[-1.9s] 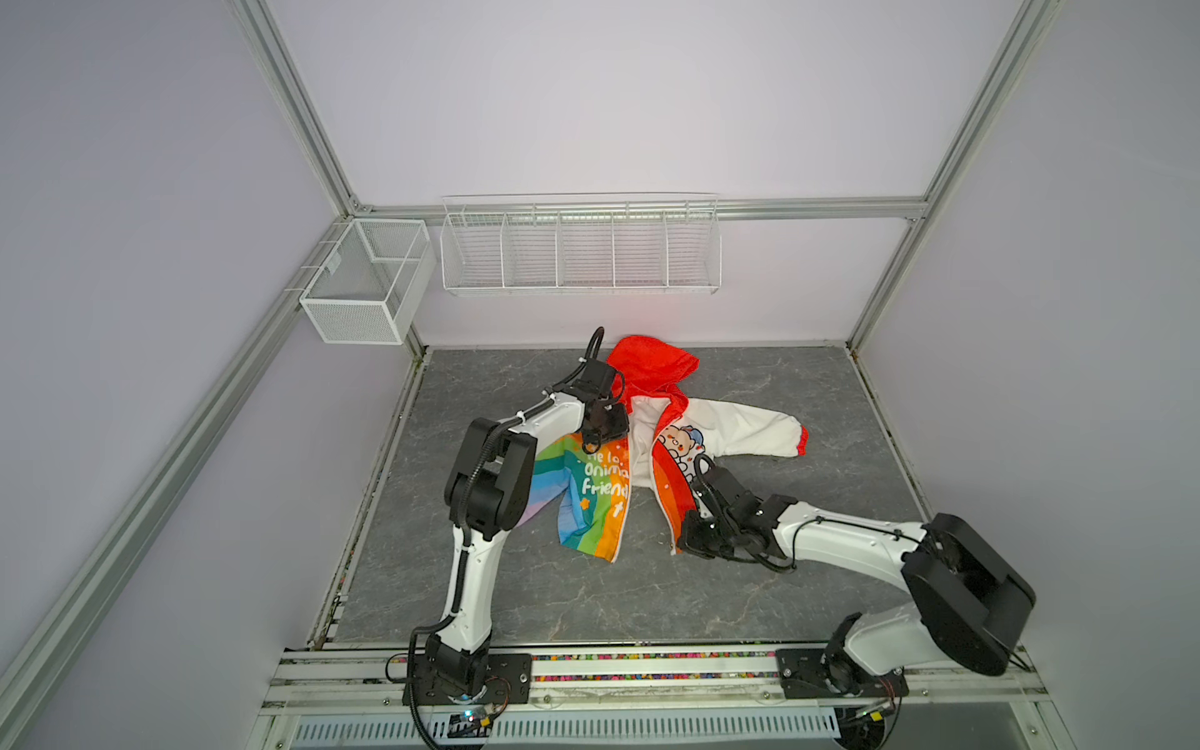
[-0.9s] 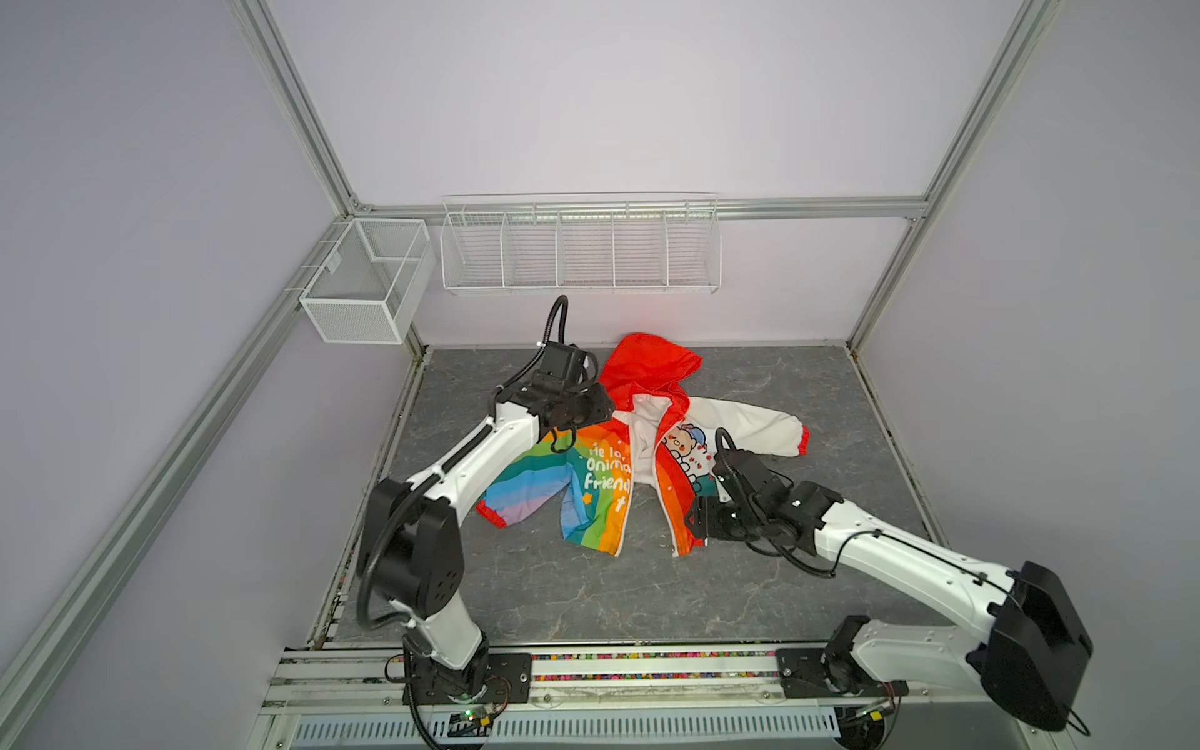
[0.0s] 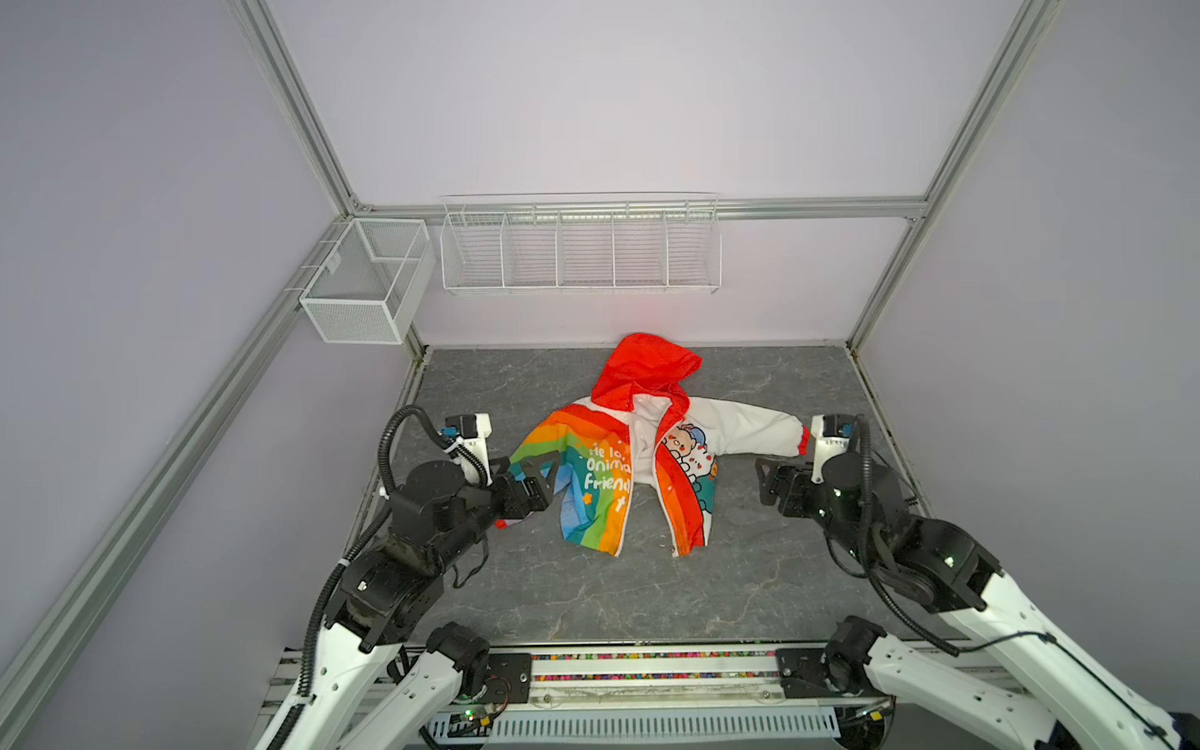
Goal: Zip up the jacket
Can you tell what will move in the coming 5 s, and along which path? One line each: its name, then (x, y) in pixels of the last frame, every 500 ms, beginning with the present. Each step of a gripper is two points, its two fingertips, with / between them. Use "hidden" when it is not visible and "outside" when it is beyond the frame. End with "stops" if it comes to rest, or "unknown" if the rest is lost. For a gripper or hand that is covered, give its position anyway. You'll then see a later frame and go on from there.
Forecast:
left gripper: (557, 461)/(549, 499) (573, 512)/(563, 540) (591, 547)/(582, 569) (605, 547)/(599, 568) (615, 540)/(607, 559) (617, 537)/(610, 554) (617, 542)/(614, 549) (620, 540)/(616, 548) (622, 539)/(619, 547) (625, 536)/(622, 544) (631, 528)/(628, 534)
right gripper: (757, 463)/(761, 501) (725, 497)/(727, 529) (691, 520)/(692, 547) (656, 524)/(656, 547) (636, 529)/(636, 549) (636, 531)/(636, 551) (635, 530)/(635, 551) (633, 529)/(634, 550) (631, 528)/(633, 550) (631, 523)/(632, 546) (635, 504)/(632, 527)

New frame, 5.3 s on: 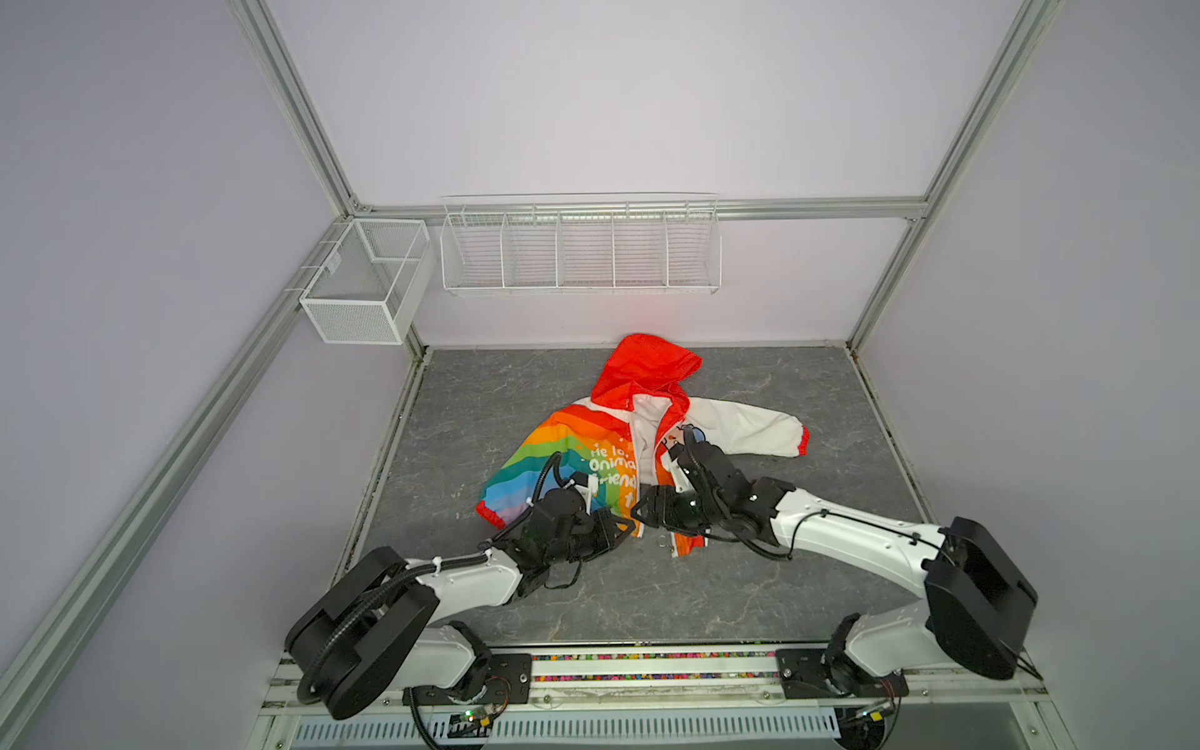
left gripper: (634, 523)/(632, 529) (631, 509)/(629, 517) (630, 510)/(628, 517) (614, 502)/(629, 520) (605, 498)/(630, 522) (606, 499)/(630, 523) (612, 502)/(631, 522) (634, 510)/(636, 517) (638, 513)/(638, 517) (636, 517)/(636, 521) (632, 523)/(632, 528)
right gripper: (637, 493)/(632, 516) (630, 491)/(634, 506) (627, 497)/(632, 504) (628, 499)/(632, 504) (629, 499)/(632, 504) (629, 500)/(632, 504) (630, 501)/(632, 504) (630, 501)/(632, 504) (631, 501)/(634, 507) (652, 511)/(656, 520) (681, 529)/(687, 542)

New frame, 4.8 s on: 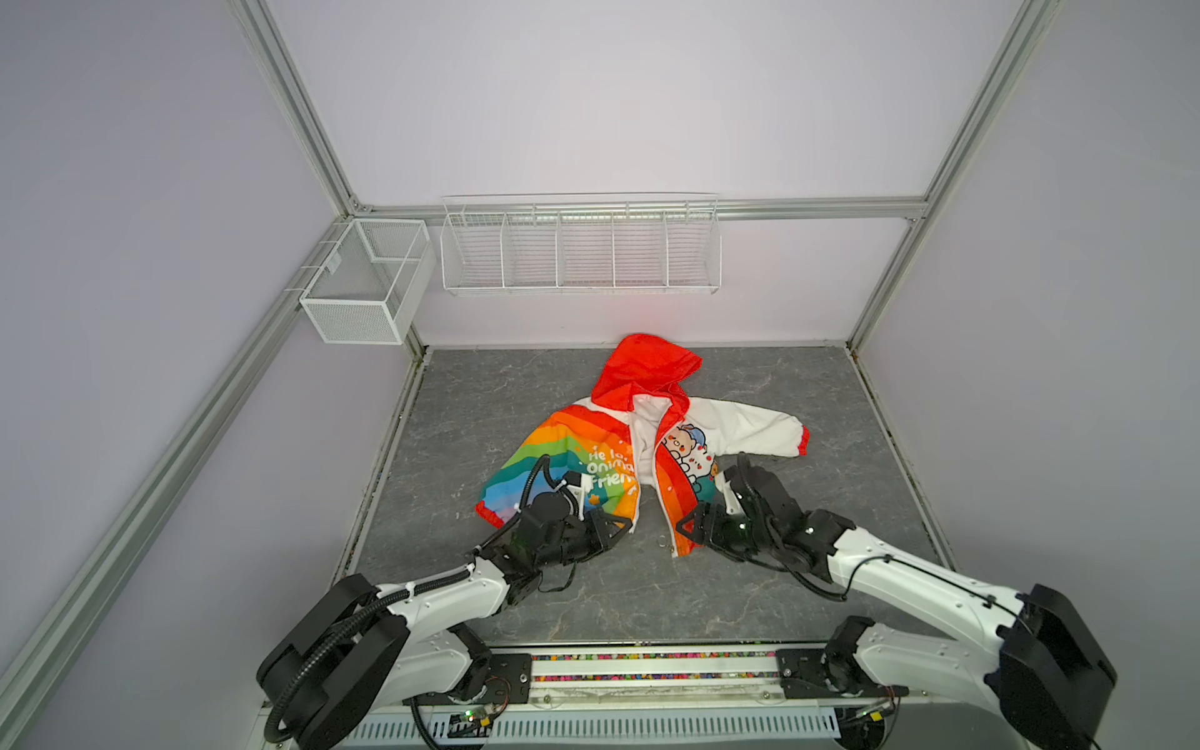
left gripper: (630, 521)/(630, 527) (635, 525)/(635, 531) (642, 530)/(641, 536) (651, 532)/(649, 538) (655, 532)/(653, 537) (656, 531)/(654, 536) (656, 531)/(654, 536) (654, 522)/(652, 528) (637, 486)/(636, 491) (611, 469)/(610, 475) (596, 458)/(597, 463)
right gripper: (679, 523)/(684, 536) (685, 538)/(690, 550) (680, 543)/(684, 552) (674, 542)/(675, 547) (669, 541)/(671, 547) (664, 540)/(666, 546) (662, 540)/(664, 546) (665, 534)/(667, 539) (672, 492)/(674, 498) (682, 454)/(684, 460) (678, 443)/(678, 448)

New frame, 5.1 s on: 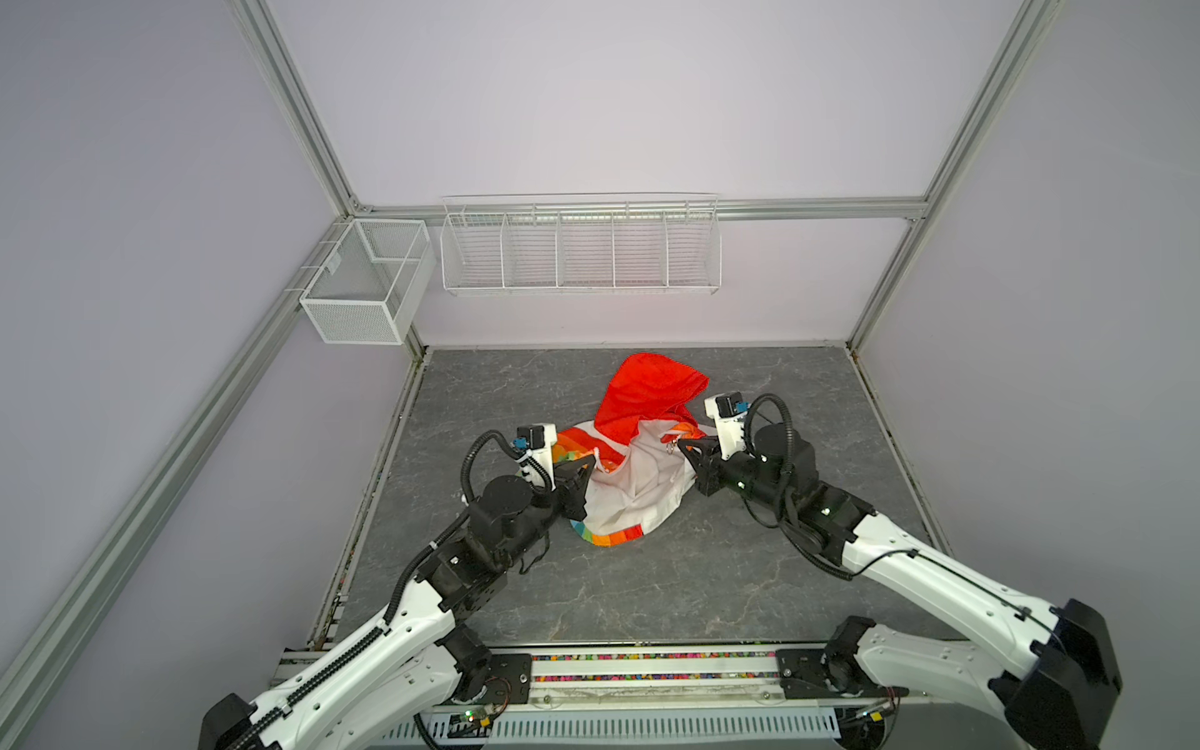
rainbow and white jacket with red hood: (647, 448) (658, 459) (655, 475) (650, 482) stops
left gripper: (593, 456)/(594, 461) (604, 433)/(607, 437) (621, 427)/(624, 431) (640, 429)/(642, 432) (646, 429)/(648, 433) (642, 426)/(644, 430) (628, 411)/(632, 414) (631, 404)/(635, 409) (635, 398)/(638, 403) stops
right gripper: (677, 441)/(677, 446) (668, 424)/(666, 427) (666, 420)/(664, 424) (662, 420)/(660, 424) (658, 420)/(656, 424) (656, 421)/(654, 424) (654, 424)/(652, 427) (654, 419)/(652, 423) stops

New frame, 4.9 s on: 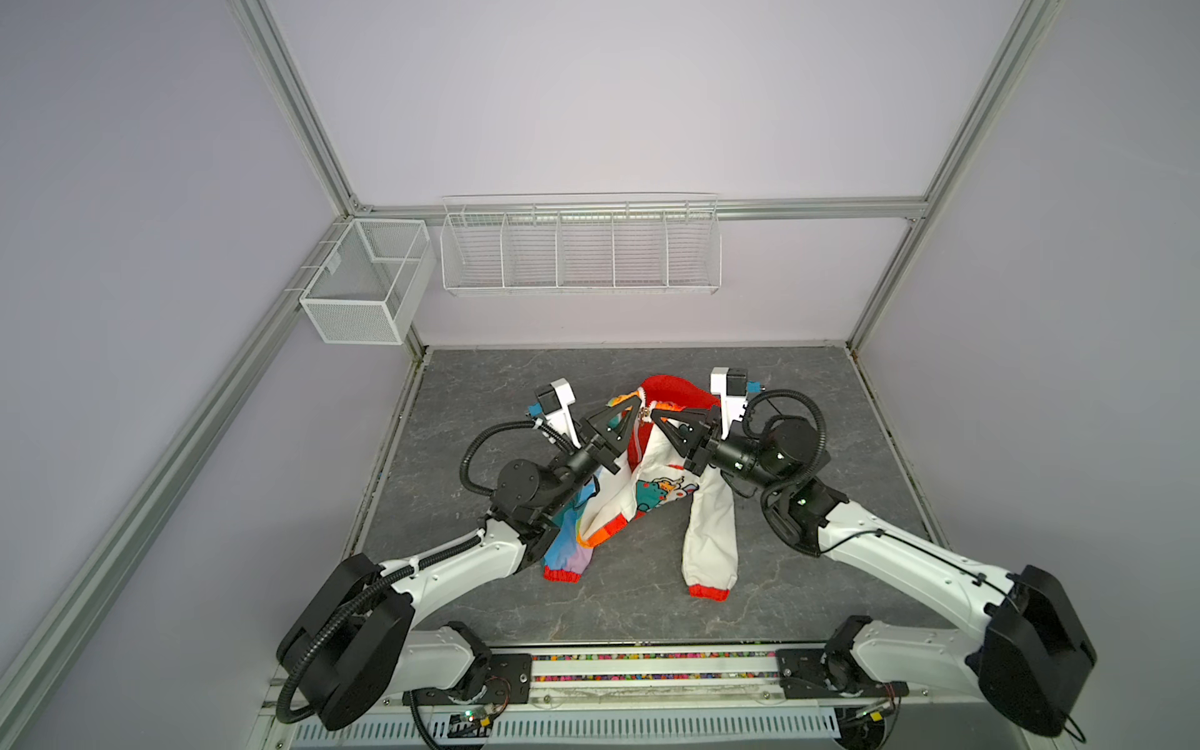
left gripper: (637, 397)/(641, 401) (637, 397)/(641, 401) (639, 401)/(643, 404) (638, 403)/(642, 407) (639, 406)/(643, 410) (640, 413)/(643, 417) (641, 423)/(643, 427) (641, 431)/(643, 437) (641, 437)/(643, 441) stops
right gripper: (652, 411)/(651, 414) (652, 407)/(651, 411) (652, 402)/(651, 406) (651, 401)/(649, 405) (654, 403)/(652, 408) (656, 406)/(654, 412) (658, 410)/(657, 416) (660, 414)/(660, 420) (680, 431)/(694, 454) (668, 452)/(687, 476) (652, 460)/(665, 481)

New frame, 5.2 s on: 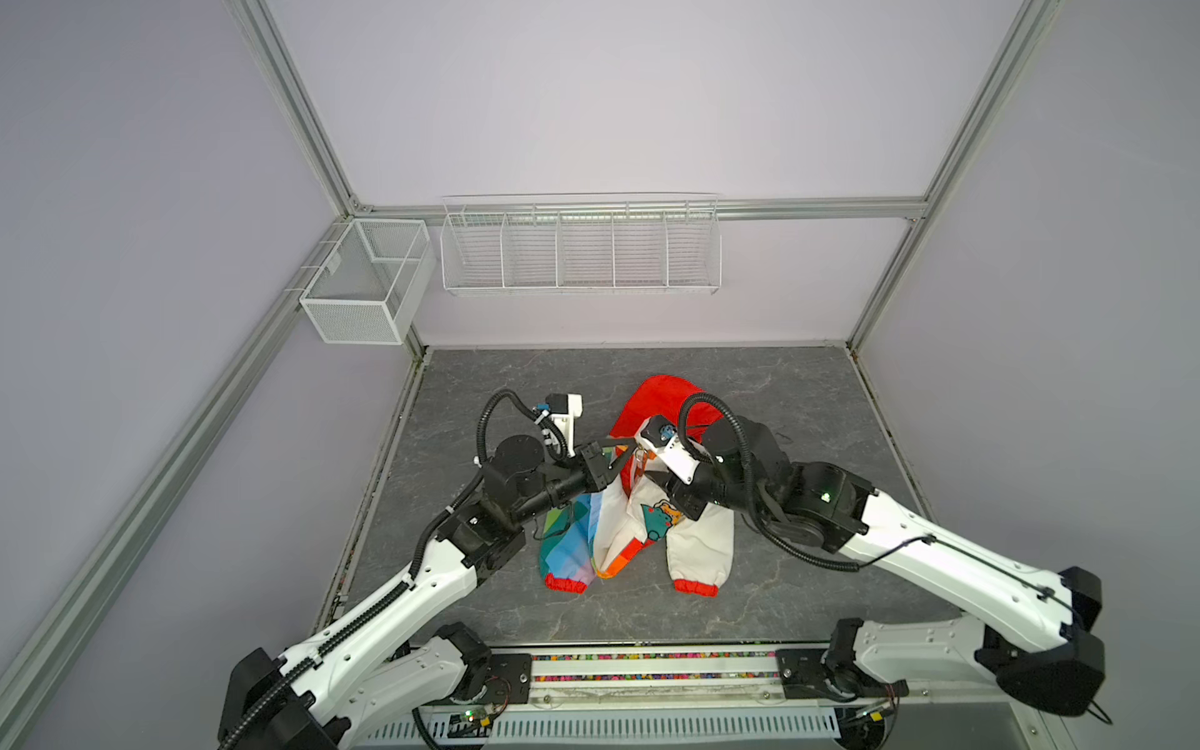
right gripper: (645, 463)/(656, 484) (638, 463)/(650, 481) (636, 460)/(647, 477) (637, 457)/(649, 474) (642, 449)/(652, 465) (646, 440)/(656, 454) stops

